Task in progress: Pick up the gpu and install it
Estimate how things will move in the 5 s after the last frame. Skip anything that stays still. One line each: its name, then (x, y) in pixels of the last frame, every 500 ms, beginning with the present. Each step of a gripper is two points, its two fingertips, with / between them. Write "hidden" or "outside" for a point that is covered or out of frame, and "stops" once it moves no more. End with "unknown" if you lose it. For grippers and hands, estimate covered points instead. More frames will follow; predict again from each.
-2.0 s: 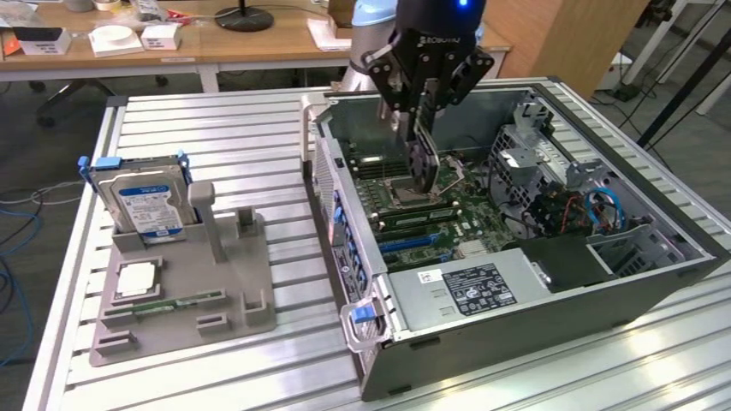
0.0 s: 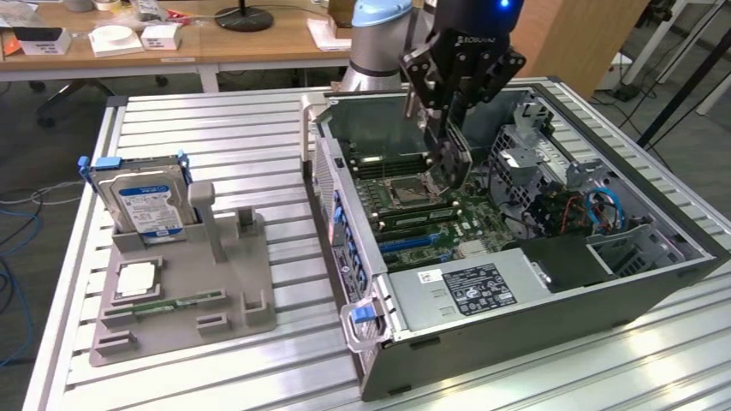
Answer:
graphics card: (443, 139) (450, 138) (456, 137) (461, 137) (467, 136) (471, 135) stops
gripper: (450, 134)/(437, 136) (456, 134)/(444, 135) (463, 133)/(450, 134) (469, 132)/(457, 134) (475, 132)/(463, 133) (481, 131)/(469, 132) stops

